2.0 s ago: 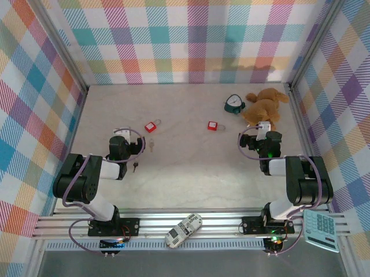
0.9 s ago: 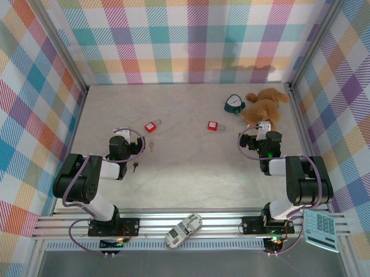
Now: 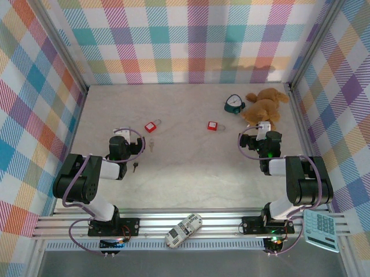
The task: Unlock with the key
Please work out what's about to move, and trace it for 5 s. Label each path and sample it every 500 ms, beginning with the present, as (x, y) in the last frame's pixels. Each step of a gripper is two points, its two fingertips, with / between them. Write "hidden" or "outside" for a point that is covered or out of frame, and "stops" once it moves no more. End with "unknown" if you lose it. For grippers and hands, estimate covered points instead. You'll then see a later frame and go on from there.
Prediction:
small metal key: (151, 146) (151, 146) (151, 146) hidden hidden hidden hidden hidden (162, 143) stops
robot's left gripper: (121, 137)/(140, 137) (87, 103)/(106, 92) (112, 132)/(122, 125) (148, 150)/(159, 147) (148, 147)/(160, 146) (151, 147)/(163, 147) (161, 146)/(173, 147) (165, 144)/(178, 145) (144, 114)/(159, 113) (147, 124)/(161, 124) (146, 123)/(159, 124)
robot's right gripper: (242, 133)/(261, 132) (239, 83)/(259, 84) (212, 125)/(226, 130) (207, 148)/(219, 151) (207, 148)/(219, 151) (211, 146)/(223, 149) (213, 146)/(225, 148) (215, 145)/(227, 147) (216, 151)/(231, 154) (214, 153)/(228, 156) (212, 153)/(227, 156)

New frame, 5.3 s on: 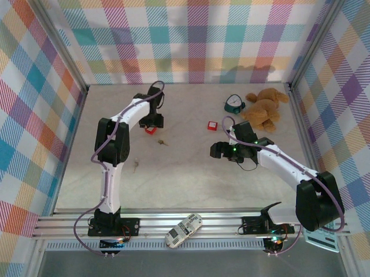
red padlock: (152, 128) (152, 128) (152, 129) (150, 133) (141, 144) stops
robot's left gripper: (148, 127)/(159, 127) (149, 135)/(161, 136) (148, 129)/(159, 130) (145, 133)/(154, 133) (135, 147)/(145, 146) (150, 131)/(158, 131) (154, 139)/(162, 139) (153, 140)/(159, 139) (155, 139)/(157, 139) (152, 140)/(158, 139) (153, 143)/(158, 142)

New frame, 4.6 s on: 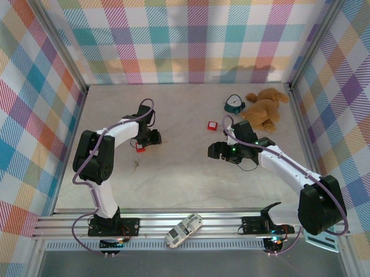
small metal key: (161, 143) (161, 143) (159, 142) (161, 139) (170, 139) (178, 144) (180, 147) (180, 147) (180, 148) (180, 148) hidden
robot's left gripper: (152, 143)/(158, 142) (153, 144)/(158, 143) (154, 143)/(156, 143) (159, 140)/(159, 140) (172, 133)/(172, 133) (178, 141)/(178, 141) (178, 143)/(178, 143) (177, 145)/(178, 145) (179, 147)/(179, 147) (179, 146)/(179, 146) (170, 145)/(182, 144)
robot's right gripper: (209, 154)/(221, 157) (209, 156)/(221, 159) (206, 159)/(219, 162) (205, 159)/(218, 161) (204, 154)/(216, 155) (193, 155)/(200, 150) (184, 157)/(190, 150) (179, 155)/(184, 149) (178, 153)/(181, 148) stops

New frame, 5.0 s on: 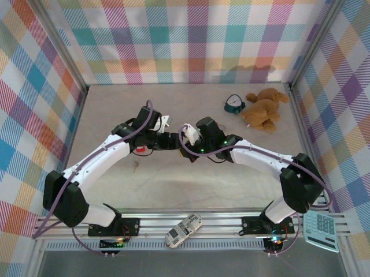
small metal key: hidden (192, 143) (191, 144) (192, 145) (190, 144) (191, 147) (191, 150) (191, 153) (191, 155) (191, 154) (197, 148)
robot's left gripper: (170, 145)/(182, 144) (166, 147)/(174, 149) (190, 145)/(193, 150) (192, 146)/(194, 148) (194, 149)/(195, 153) (195, 152)/(195, 152) (194, 154)/(194, 154) (191, 161)/(191, 161) (192, 161)/(192, 161) (192, 159)/(193, 163) (176, 141)/(189, 154)
robot's right gripper: (180, 151)/(180, 150) (190, 144)/(190, 144) (193, 144)/(193, 144) (193, 145)/(193, 144) (192, 143)/(193, 143) (192, 144)/(193, 144) (196, 141)/(202, 136) (194, 147)/(199, 142) (191, 152)/(193, 150) (192, 152)/(192, 152) (198, 144)/(198, 144)

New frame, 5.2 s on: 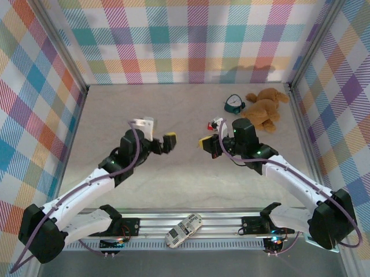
red padlock: hidden hidden hidden (146, 138) (147, 139) (149, 140) (155, 145) stops
small metal key: (199, 145) (201, 146) (202, 147) (204, 148) (205, 149) stops
robot's left gripper: (153, 130)/(173, 134) (128, 154)/(144, 144) (143, 150)/(157, 141) (165, 135)/(180, 130) (139, 129)/(154, 122) (144, 134)/(159, 127) (152, 144)/(167, 138) (150, 135)/(165, 136) (152, 142)/(164, 145) (151, 145)/(160, 147) (153, 146)/(160, 148)
robot's right gripper: (200, 142)/(200, 142) (203, 144)/(204, 144) (203, 145)/(204, 144) (205, 146)/(205, 146) stops

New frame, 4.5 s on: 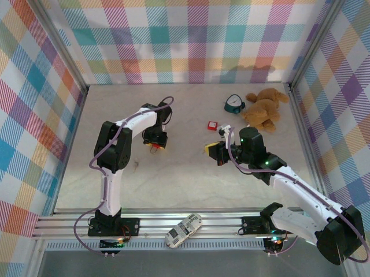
red padlock: (156, 145) (156, 146) (162, 147) (178, 148) (190, 158) (192, 157) (192, 157) (190, 156) (189, 155) stops
small metal key: (206, 151) (206, 151) (206, 149) (206, 146) (202, 148) (201, 150) (199, 151) (196, 150) (194, 149) stops
robot's left gripper: (151, 145)/(160, 147) (153, 146)/(160, 148) (156, 147)/(163, 148) (173, 149)/(180, 152) (186, 158)/(192, 163) (189, 156)/(195, 161) (189, 155)/(194, 160) (186, 154)/(192, 159) (183, 153)/(189, 158) stops
robot's right gripper: (206, 148)/(206, 148) (206, 148)/(206, 148) (207, 147)/(207, 147) (207, 143)/(207, 143) (204, 145)/(204, 145) (200, 148)/(201, 148) (200, 149)/(201, 149) (197, 148)/(197, 148) (194, 147)/(194, 147) stops

